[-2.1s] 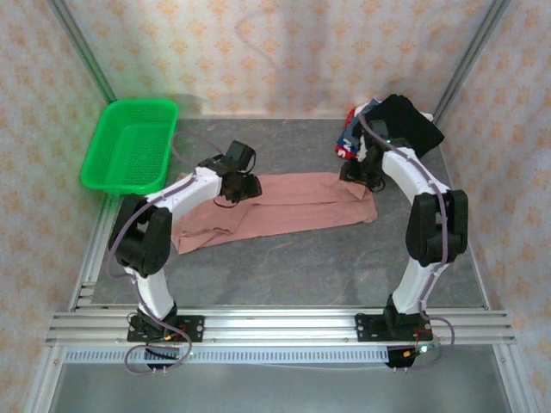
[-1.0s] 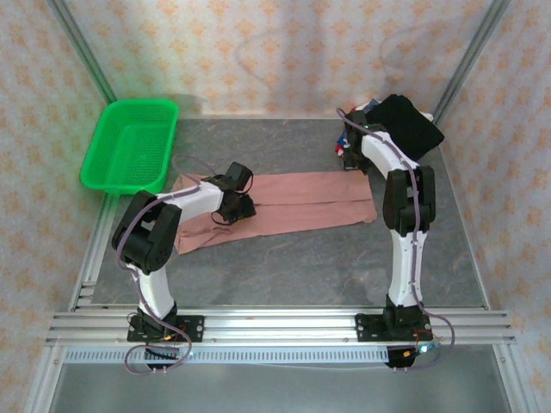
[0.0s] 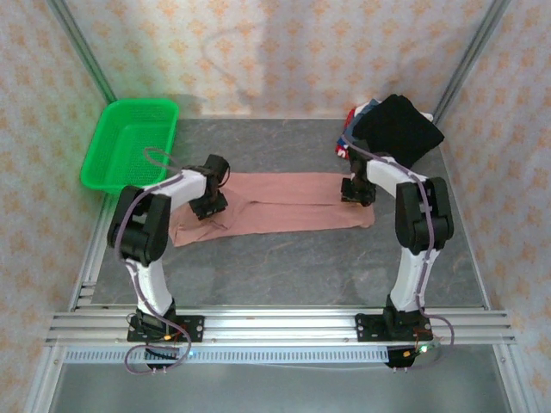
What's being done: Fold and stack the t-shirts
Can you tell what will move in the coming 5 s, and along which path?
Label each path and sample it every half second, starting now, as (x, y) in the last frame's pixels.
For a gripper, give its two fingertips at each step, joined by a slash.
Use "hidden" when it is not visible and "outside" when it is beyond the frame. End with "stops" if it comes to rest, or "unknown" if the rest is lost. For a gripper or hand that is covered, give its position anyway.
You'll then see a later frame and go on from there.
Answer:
pink t-shirt: (267, 205) (284, 201) (286, 200) (286, 200) (286, 200) (286, 200) (286, 200) (286, 199) (286, 197) (283, 189) (280, 178)
robot's left gripper: (204, 215)/(214, 211) (232, 161)/(242, 158) (258, 143)/(267, 138) (258, 136)/(271, 125) (246, 199)/(261, 190) (262, 256)/(276, 249) (271, 271)/(285, 265) (278, 276)/(289, 271) (285, 266)/(285, 266) (278, 255)/(279, 255) (258, 232)/(258, 232)
robot's right gripper: (348, 201)/(357, 203) (341, 248)/(350, 252) (289, 262)/(298, 268) (287, 235)/(307, 245) (332, 246)/(350, 251) (326, 259)/(342, 264) (322, 259)/(337, 265) (320, 262)/(332, 267) (324, 267)/(324, 267) (319, 238)/(319, 238) (321, 224)/(321, 224)

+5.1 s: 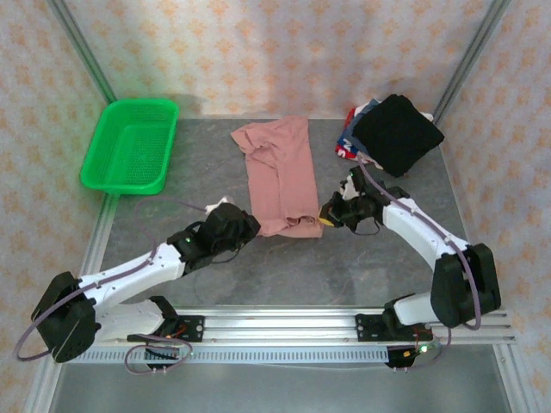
pink t-shirt: (280, 176) (280, 173) (280, 170) (280, 169) (280, 168) (280, 168) (279, 164) (278, 163) (278, 167) (277, 173) (277, 175)
robot's left gripper: (257, 224)/(257, 224) (258, 194)/(259, 194) (255, 181)/(255, 181) (254, 179)/(260, 173) (253, 148)/(264, 136) (283, 198)/(283, 198) (277, 210)/(277, 210) (281, 211)/(281, 211) (282, 218)/(282, 218) (260, 214)/(273, 208) (245, 239)/(255, 227)
robot's right gripper: (320, 218)/(320, 218) (316, 191)/(316, 191) (309, 171)/(309, 171) (306, 168)/(307, 168) (307, 147)/(310, 150) (289, 183)/(289, 184) (292, 172)/(292, 172) (289, 152)/(289, 152) (296, 135)/(296, 137) (315, 172)/(323, 181) (316, 213)/(327, 222)

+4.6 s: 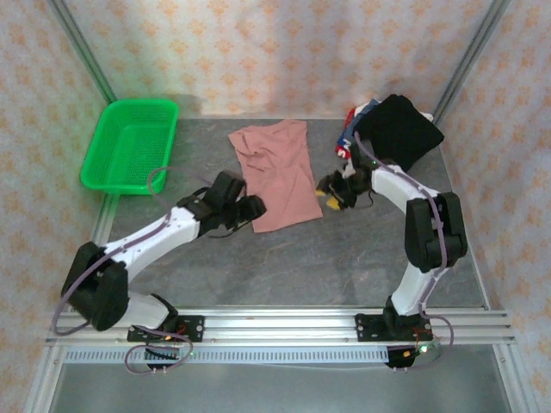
pink t-shirt: (277, 175) (277, 175) (277, 175) (271, 179) (269, 183) (269, 172) (268, 171) (268, 171) (268, 170) (265, 171) (267, 167)
robot's left gripper: (250, 218)/(263, 210) (248, 234)/(257, 222) (259, 228)/(265, 219) (255, 224)/(255, 224) (246, 223)/(247, 222) (240, 167)/(240, 167) (235, 163)/(244, 155) (206, 127)/(223, 104) (218, 186)/(238, 167) (198, 185)/(220, 166) (178, 196)/(203, 178)
robot's right gripper: (317, 193)/(327, 202) (315, 212)/(326, 221) (314, 212)/(318, 217) (316, 215)/(316, 215) (308, 210)/(308, 210) (299, 153)/(299, 153) (298, 139)/(306, 150) (309, 137)/(323, 150) (291, 162)/(308, 169) (286, 164)/(304, 167) (275, 168)/(276, 168)

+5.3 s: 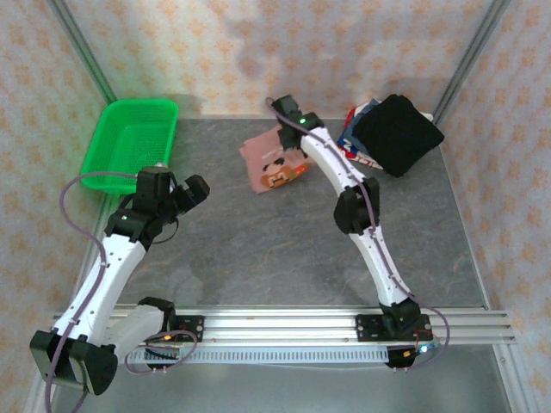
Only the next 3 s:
pink t-shirt: (275, 158) (352, 110) (361, 108) (391, 123) (406, 130) stops
robot's left gripper: (176, 204)/(202, 186) (179, 207)/(205, 190) (180, 205)/(205, 188) (179, 206)/(205, 189) (166, 204)/(192, 186) (145, 209)/(173, 192) (152, 201)/(182, 193)
robot's right gripper: (297, 138)/(297, 138) (344, 92)/(345, 92) (374, 78)/(375, 78) (420, 92)/(421, 93) (425, 138)/(452, 155) (402, 188)/(428, 206) (379, 196)/(407, 207)

